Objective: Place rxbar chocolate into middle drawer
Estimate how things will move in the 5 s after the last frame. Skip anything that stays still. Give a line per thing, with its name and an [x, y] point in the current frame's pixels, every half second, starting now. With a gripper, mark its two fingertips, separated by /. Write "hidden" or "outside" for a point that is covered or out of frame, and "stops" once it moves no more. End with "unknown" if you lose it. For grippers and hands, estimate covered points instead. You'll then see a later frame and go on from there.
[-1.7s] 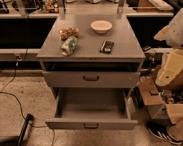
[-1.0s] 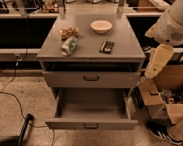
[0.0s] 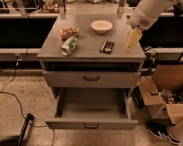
black rxbar chocolate bar: [107, 47] [107, 47] [107, 47] [107, 47] [107, 47] [107, 47] [106, 47] [107, 46] [113, 43] [120, 33] [123, 28]
robot gripper with yellow fingers: [127, 51]/[127, 23] [120, 52]/[120, 27] [113, 53]/[114, 31] [110, 55]/[112, 35] [107, 55]/[109, 39] [105, 54]/[106, 42] [104, 52]/[106, 42] [105, 51]/[106, 41] [111, 47]/[112, 38] [117, 40]/[119, 26] [120, 36]/[123, 20]

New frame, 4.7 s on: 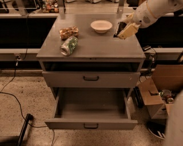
black rxbar chocolate bar: [122, 30] [123, 28] [125, 25] [121, 29] [111, 42] [106, 52] [101, 62] [100, 64] [101, 70] [103, 79] [105, 88]
robot gripper with yellow fingers: [120, 37]/[121, 22] [120, 35]/[123, 19] [121, 34]/[125, 16] [116, 38]/[121, 19] [106, 51]/[112, 33] [101, 60]/[106, 43] [95, 70]/[101, 54] [94, 72]/[99, 55] [96, 79]/[99, 62] [99, 88]/[100, 71] [102, 97]/[102, 80]

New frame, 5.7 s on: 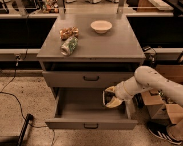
black rxbar chocolate bar: [109, 98] [114, 104] [114, 106] [111, 105] [109, 105] [106, 104] [104, 103] [103, 104] [102, 104] [101, 106] [101, 110]
robot gripper with yellow fingers: [107, 106]/[106, 90] [113, 112]/[110, 97] [113, 112]/[110, 98] [109, 111]/[109, 97] [106, 110]/[108, 98] [103, 109]/[107, 97] [101, 108]/[106, 97] [99, 109]/[104, 98] [99, 109]/[103, 98] [98, 112]/[102, 100] [99, 115]/[103, 98]

